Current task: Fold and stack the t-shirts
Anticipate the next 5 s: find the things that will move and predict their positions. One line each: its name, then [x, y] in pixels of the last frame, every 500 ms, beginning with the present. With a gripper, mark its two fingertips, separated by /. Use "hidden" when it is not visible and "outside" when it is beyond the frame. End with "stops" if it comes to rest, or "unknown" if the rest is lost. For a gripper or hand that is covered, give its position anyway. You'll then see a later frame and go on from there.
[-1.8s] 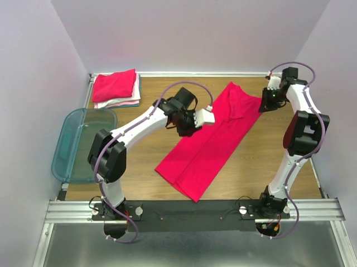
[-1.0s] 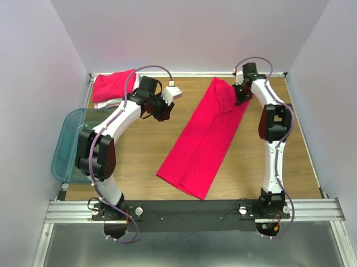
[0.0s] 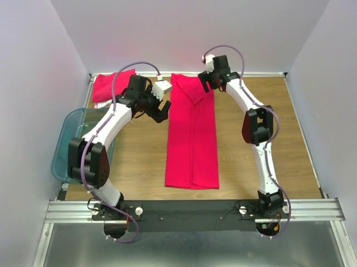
red t-shirt: [192, 132] [192, 132] [192, 132] [192, 132] [192, 132] [192, 132] [192, 132] [192, 131] [192, 123] [192, 115] [192, 110]
robot's left gripper: [157, 106]/[167, 117] [152, 72]/[165, 92] [171, 157]/[167, 176] [174, 173]/[169, 185] [173, 175]/[167, 185] [174, 179]/[168, 187] [174, 183]/[170, 187] [176, 178]/[176, 178] [175, 158]/[175, 158] [176, 130]/[176, 130] [176, 110]/[176, 110]
robot's right gripper: [204, 88]/[216, 82] [218, 72]/[235, 59] [222, 168]/[226, 153] [218, 182]/[217, 172] [216, 190]/[214, 182] [214, 186]/[214, 183] [213, 184]/[213, 184] [214, 182]/[214, 182] [214, 162]/[214, 162] [215, 134]/[215, 134] [213, 114]/[213, 114]

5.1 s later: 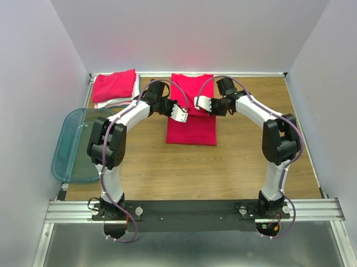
robot's left gripper: [176, 108]/[176, 108] [176, 99]/[174, 107] [171, 109]/[172, 116] [180, 138]/[181, 141] [187, 138]/[188, 139] [186, 142]/[188, 143] [181, 144]/[183, 147] [176, 123]/[177, 128] [173, 145]/[173, 151] [173, 141]/[172, 148] [174, 142]/[173, 145]
robot's right gripper: [213, 113]/[213, 113] [212, 106]/[213, 95] [212, 115]/[215, 110] [201, 135]/[204, 135] [194, 136]/[197, 139] [195, 139]/[198, 145] [200, 141]/[203, 146] [208, 127]/[213, 124] [213, 149]/[216, 144] stops

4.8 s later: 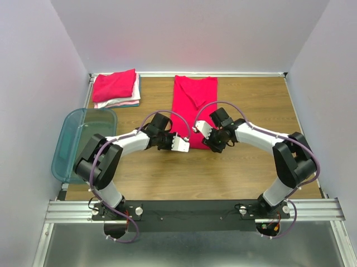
red t-shirt: [194, 113] [194, 113] [193, 112] [194, 109] [197, 125] [198, 135] [196, 133] [194, 137] [197, 159] [198, 164] [198, 164]
robot's left gripper: [173, 142]/[173, 146] [173, 143]/[173, 145] [173, 146]/[173, 146] [176, 123]/[176, 123] [178, 152]/[178, 152] [174, 142]/[174, 142] [176, 118]/[176, 118] [175, 128]/[175, 128] [177, 154]/[177, 157] [195, 144]/[194, 151] [198, 151]/[197, 157]
robot's right gripper: [213, 151]/[215, 146] [213, 152]/[214, 147] [215, 148]/[215, 148] [220, 127]/[220, 127] [229, 148]/[229, 148] [226, 144]/[226, 144] [220, 122]/[220, 122] [216, 130]/[216, 130] [220, 155]/[221, 153] [213, 134]/[215, 132] [206, 134]/[207, 134]

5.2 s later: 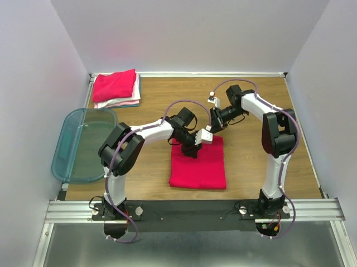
robot's right gripper: [206, 135]/[206, 135] [205, 138]/[205, 138] [204, 138]/[205, 138] [201, 137]/[202, 137] [196, 142]/[196, 142] [196, 142]/[196, 142] [198, 141]/[198, 141] [199, 153]/[199, 153] [196, 149]/[196, 149] stops

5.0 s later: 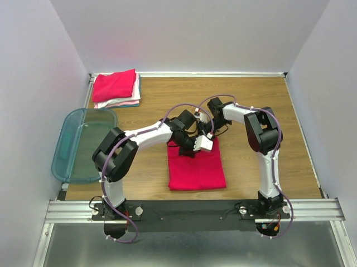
red t-shirt: [196, 165] [196, 165] [196, 165] [196, 164] [196, 162] [195, 161] [195, 162] [197, 167] [198, 172] stops
robot's left gripper: [194, 158]/[194, 158] [195, 156]/[195, 159] [195, 157]/[195, 157] [195, 157]/[195, 157] [195, 144]/[195, 144] [194, 138]/[194, 138] [193, 142]/[193, 142] [197, 155]/[197, 155] [198, 158]/[198, 158] [199, 153]/[199, 153] [200, 148]/[200, 148]
robot's right gripper: [196, 149]/[196, 149] [196, 149]/[196, 149] [193, 140]/[193, 140] [190, 147]/[190, 147] [190, 151]/[190, 151] [190, 152]/[190, 152] [190, 148]/[190, 148] [199, 134]/[200, 133] [198, 146]/[198, 146] [197, 156]/[197, 156] [198, 156]/[198, 157]

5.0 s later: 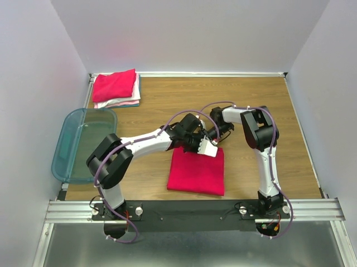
robot's left gripper: [200, 148]/[200, 148] [198, 143]/[197, 148] [184, 135]/[185, 141] [182, 147]/[183, 149] stops
robot's right gripper: [198, 156]/[198, 156] [202, 137]/[205, 135] [215, 137]/[218, 136] [216, 149]/[218, 147] [216, 152]/[220, 150] [217, 153]/[220, 151] [218, 146]/[218, 146] [218, 151]/[220, 150] [217, 154]/[220, 152] [216, 154]/[220, 151] [218, 152]/[218, 152]

